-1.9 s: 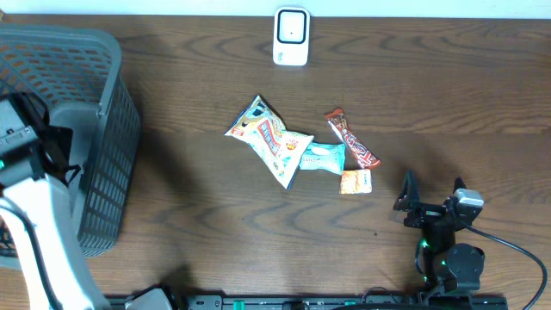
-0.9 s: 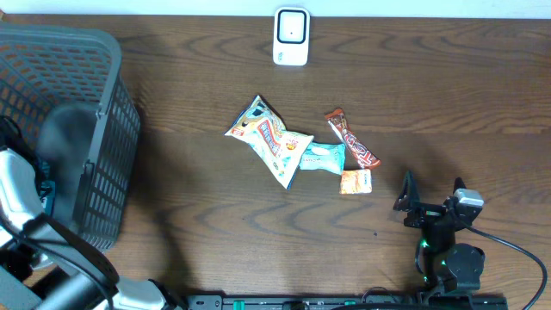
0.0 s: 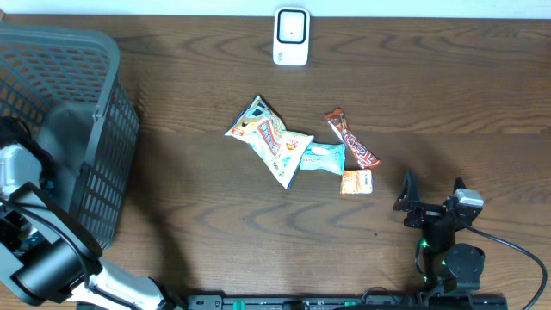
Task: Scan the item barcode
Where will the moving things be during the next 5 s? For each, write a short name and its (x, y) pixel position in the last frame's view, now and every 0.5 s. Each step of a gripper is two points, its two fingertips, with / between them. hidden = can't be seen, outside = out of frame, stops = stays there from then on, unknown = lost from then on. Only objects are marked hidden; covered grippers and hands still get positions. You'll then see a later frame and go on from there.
blue mouthwash bottle: (43, 191) (67, 191) (71, 185) (76, 179) (80, 172) (82, 171) (83, 174) (84, 179) (83, 181) (80, 181) (77, 176)
left gripper: (48, 164)/(47, 195) (71, 174)/(62, 201) (77, 164)/(70, 195) (84, 154)/(78, 188) (91, 145)/(86, 181) (92, 143)/(86, 179) (88, 152)/(82, 184) (84, 162)/(74, 191) (86, 164)/(77, 193) (85, 164)/(76, 193) (84, 158)/(72, 186)

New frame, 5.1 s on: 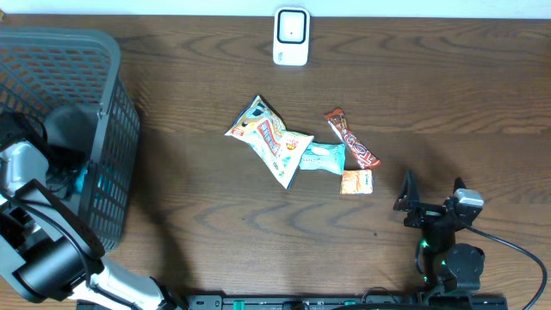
blue mouthwash bottle: (76, 175) (79, 148) (73, 112) (47, 84) (147, 94) (248, 104) (306, 141) (300, 181) (304, 209) stops
left gripper: (84, 157)/(71, 184) (88, 134)/(74, 162) (79, 100)/(64, 124) (48, 64)/(34, 95) (154, 78)/(136, 101) (261, 92)/(237, 108) (323, 131)/(294, 138) (317, 170)/(286, 174) (323, 202)/(289, 201) stops

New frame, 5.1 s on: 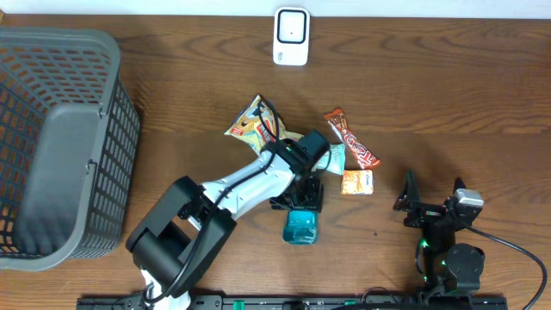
blue mouthwash bottle: (302, 211) (285, 169) (295, 167) stops
yellow and white snack bag: (270, 140) (238, 109) stops
left gripper: (320, 204)/(286, 202) (299, 162)/(270, 167) (315, 156)/(267, 173) (236, 86)/(240, 98) (127, 14)/(188, 19) (16, 10)/(92, 9) (14, 63)/(92, 59) (32, 118)/(115, 123) (46, 148)/(119, 161) (46, 154)/(110, 163) (32, 176)/(104, 188)
right gripper: (409, 171)/(459, 177) (409, 171)/(459, 177) (409, 171)/(459, 177) (409, 171)/(459, 177) (409, 171)/(459, 177) (409, 171)/(459, 177) (405, 172)/(453, 177) (385, 179)/(423, 174) (345, 219)/(366, 195) (342, 222)/(361, 200) (360, 200)/(367, 193)

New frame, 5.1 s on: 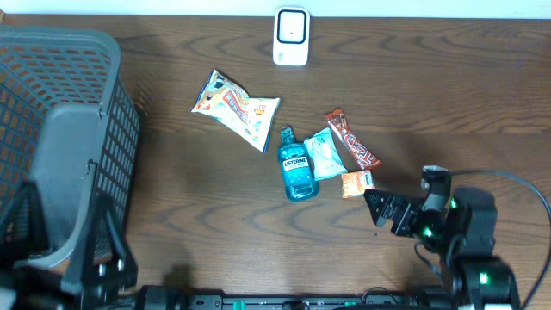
small orange packet: (358, 183) (358, 183) (358, 183) (358, 183) (357, 184) (353, 188) (351, 193) (343, 198) (336, 206) (336, 199) (339, 187)
left gripper: (28, 181)/(103, 195) (38, 208)/(108, 215) (47, 232)/(112, 233) (47, 232)/(112, 233) (47, 232)/(112, 233) (47, 232)/(112, 233) (47, 232)/(112, 233) (47, 232)/(112, 233) (47, 232)/(112, 233) (53, 224)/(117, 225) (65, 213)/(127, 213)
right gripper: (365, 195)/(368, 191) (355, 189)/(359, 186) (346, 183)/(351, 181) (351, 180)/(356, 181) (352, 177)/(358, 181) (346, 178)/(354, 183) (343, 183)/(352, 187) (340, 189)/(348, 192) (336, 196)/(343, 199) (337, 190)/(344, 193) (342, 178)/(348, 183)

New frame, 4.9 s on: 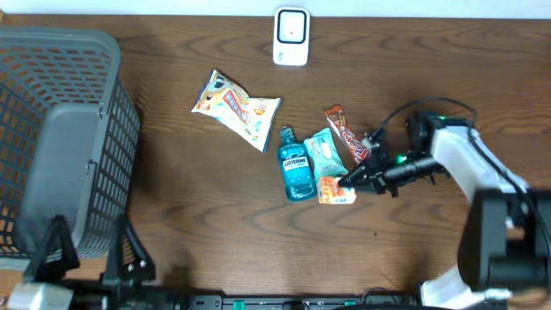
small orange packet: (337, 190) (350, 171) (342, 177) (344, 176) (345, 174) (344, 122) (313, 79) (298, 59) (289, 31) (313, 14) (359, 4)
left gripper: (59, 216)/(122, 217) (86, 201)/(144, 195) (145, 184)/(194, 186) (154, 181)/(201, 183) (164, 178)/(208, 180) stops
right gripper: (338, 182)/(344, 186) (357, 164)/(362, 169) (349, 171)/(353, 175) (350, 169)/(354, 174) (351, 168)/(356, 172) (351, 117)/(355, 123) (318, 75)/(321, 81) (303, 57)/(307, 62) (294, 29)/(299, 34) (318, 12)/(322, 17) (363, 3)/(367, 9)

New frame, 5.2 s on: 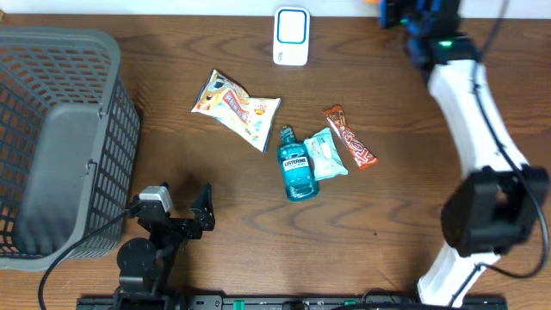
red candy bar: (350, 138) (350, 138) (350, 138) (350, 138) (350, 138) (350, 138) (350, 138) (350, 139) (341, 137) (332, 134) (325, 132)
small orange packet: (377, 1) (468, 79) (543, 145) (548, 152) stops
right gripper: (381, 0)/(385, 5) (466, 72)/(472, 78) (536, 133)/(545, 139) (531, 89)/(537, 102) (492, 50)/(495, 69) (341, 86)/(343, 102) (332, 127)/(348, 132) (337, 144)/(354, 133) (330, 140)/(342, 134) (323, 136)/(331, 135) (318, 133)/(322, 136)

